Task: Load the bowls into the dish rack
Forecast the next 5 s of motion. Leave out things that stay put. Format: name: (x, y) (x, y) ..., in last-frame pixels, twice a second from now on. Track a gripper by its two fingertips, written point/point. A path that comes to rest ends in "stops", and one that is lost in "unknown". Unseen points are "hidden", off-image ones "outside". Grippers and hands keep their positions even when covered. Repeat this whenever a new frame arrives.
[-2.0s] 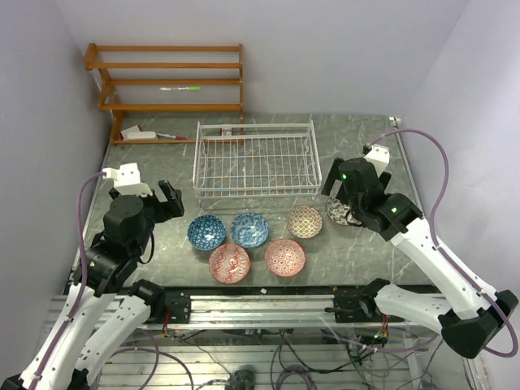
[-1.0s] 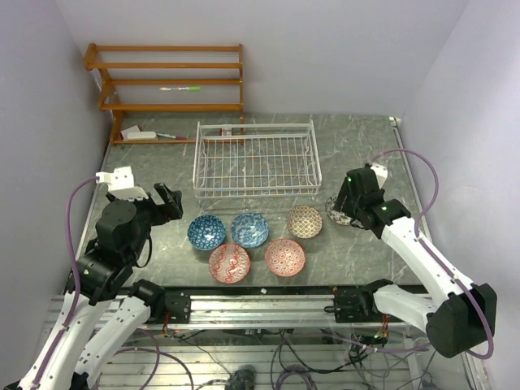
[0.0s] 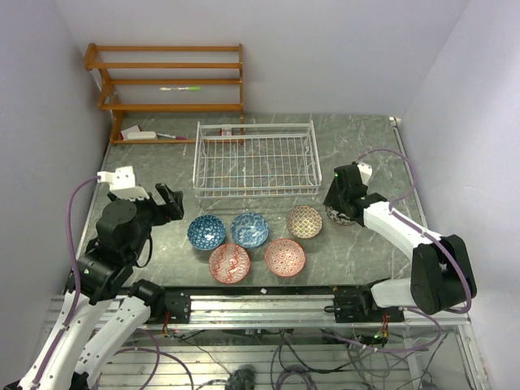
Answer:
pink bowl with dark floral interior: (342, 210) (347, 207) (352, 201) (361, 182) (288, 139) (230, 133) (220, 147) (220, 152) (225, 153) (227, 156) (230, 158)
robot's right gripper: (330, 199)/(344, 205) (328, 198)/(341, 205) (339, 197)/(341, 198) (347, 174)/(349, 175) (273, 132)/(274, 132) (226, 127)/(227, 128) (218, 139)/(219, 140) (218, 145)/(218, 146) (225, 146)/(226, 147) (230, 147)/(232, 150) (237, 146)/(241, 152)

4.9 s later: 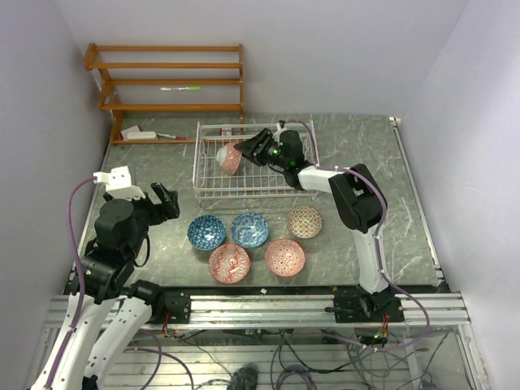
pink bowl with dark floral interior: (230, 158) (233, 160) (241, 166) (241, 166) (241, 166) (241, 166) (237, 161) (227, 156) (218, 151) stops
robot's right gripper: (236, 146)/(241, 152) (242, 148)/(250, 155) (249, 152)/(259, 160) (250, 140)/(267, 145) (252, 166)/(273, 162) (246, 175)/(264, 168) (237, 173)/(254, 165) (227, 165)/(242, 157) (220, 163)/(234, 155) (217, 158)/(232, 151) (232, 155)/(252, 147)

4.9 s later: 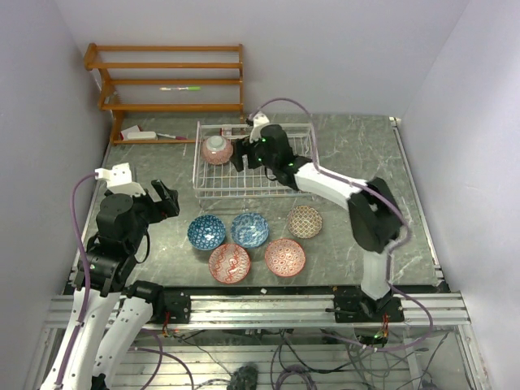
beige lattice-patterned bowl: (304, 222) (304, 222) hidden hidden hidden (293, 188) (261, 159) (227, 159) (224, 163) (227, 163) (232, 161)
robot's right gripper: (230, 159)/(249, 151) (266, 196)/(289, 192) (287, 225)/(305, 223) (289, 223)/(296, 222) (294, 221)/(296, 221) (278, 189)/(280, 189) (250, 155)/(252, 155) (220, 156)/(221, 156) (219, 155)/(220, 156) (227, 155)/(228, 155) (236, 154)/(237, 155)

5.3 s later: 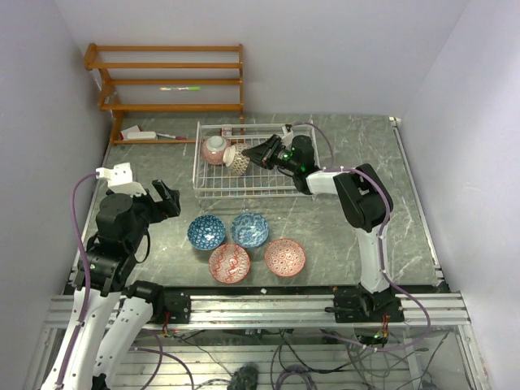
beige lattice-patterned bowl: (236, 159) (240, 161) (246, 163) (249, 163) (249, 163) (250, 162) (253, 154) (252, 147) stops
robot's right gripper: (244, 153)/(245, 155) (248, 153)/(254, 160) (253, 156)/(263, 163) (257, 149)/(270, 156) (235, 164)/(252, 163) (245, 166)/(260, 165) (251, 162)/(264, 162) (247, 160)/(260, 160) (247, 160)/(260, 159) (251, 146)/(272, 145) (254, 199)/(275, 194)

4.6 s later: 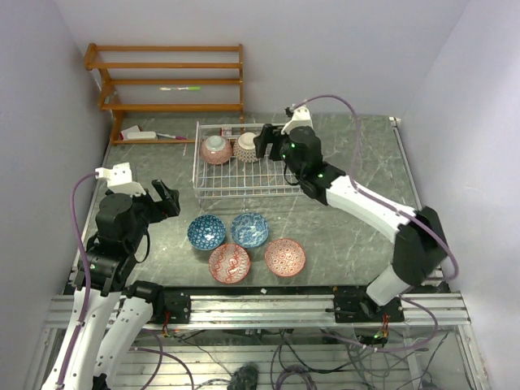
white spotted bowl with red interior: (284, 257) (284, 257) (284, 257) (284, 257) (284, 257) (286, 257) (289, 243) (263, 174) (233, 159) (226, 166) (229, 164)
robot's right gripper: (254, 140)/(276, 138) (253, 228)/(274, 219) (268, 259)/(285, 251) (264, 261)/(283, 252) (262, 269)/(278, 260) (267, 268)/(273, 265) (264, 256)/(266, 255) (254, 172)/(256, 171) (230, 156)/(231, 156) (223, 163)/(223, 163) (227, 158)/(228, 159)

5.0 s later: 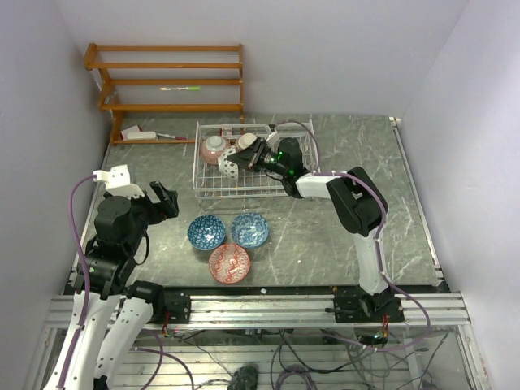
beige lattice-patterned bowl: (249, 147) (252, 146) (260, 146) (271, 146) (275, 145) hidden (278, 145) (281, 145) stops
white spotted bowl with red interior: (229, 163) (236, 160) (242, 160) (246, 163) (248, 164) (248, 164) (246, 161) (247, 155) (248, 151) stops
robot's right gripper: (228, 158)/(229, 159) (238, 163)/(240, 165) (240, 168)/(248, 174) (243, 168)/(257, 175) (247, 168)/(264, 173) (239, 170)/(257, 170) (244, 171)/(252, 171) (248, 165)/(255, 165) (250, 155)/(257, 156) (250, 161)/(257, 161) (249, 157)/(257, 157)

